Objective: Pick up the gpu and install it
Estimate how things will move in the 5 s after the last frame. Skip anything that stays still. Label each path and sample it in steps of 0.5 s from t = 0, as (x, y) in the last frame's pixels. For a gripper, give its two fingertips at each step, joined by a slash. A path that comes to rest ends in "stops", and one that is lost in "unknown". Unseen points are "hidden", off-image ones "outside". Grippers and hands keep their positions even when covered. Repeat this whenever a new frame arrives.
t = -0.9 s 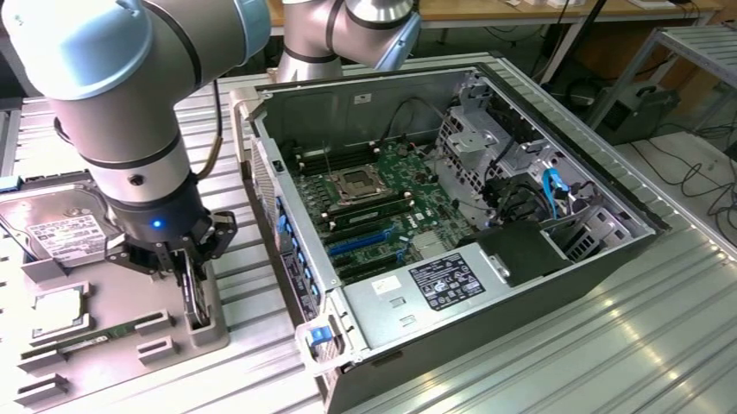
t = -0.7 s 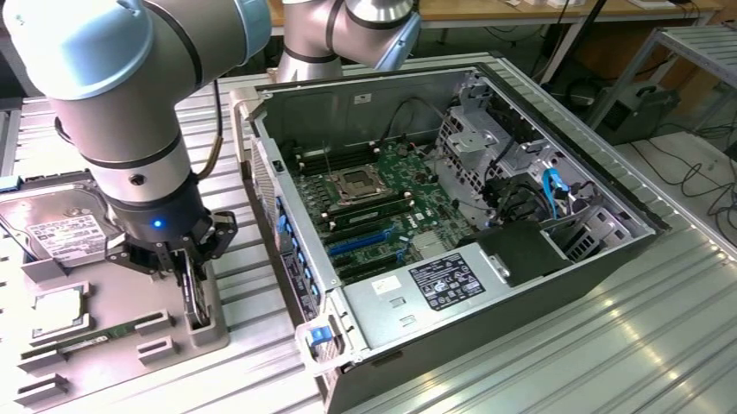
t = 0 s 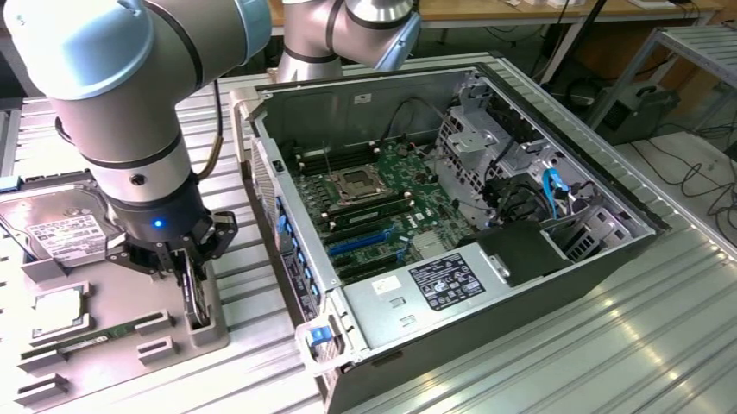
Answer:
small graphics card: (195, 290) (194, 288) (192, 286) (189, 282) (187, 277) (184, 272) (183, 269) (182, 267) (179, 259) (175, 252) (172, 246)
gripper: (200, 277)/(185, 281) (200, 277)/(185, 280) (199, 273)/(183, 277) (197, 269)/(181, 272) (196, 264)/(179, 267) (194, 259)/(177, 263) (193, 256)/(176, 260) (192, 253)/(175, 257) (189, 246)/(172, 250) (187, 240)/(169, 244) (185, 234)/(167, 238)

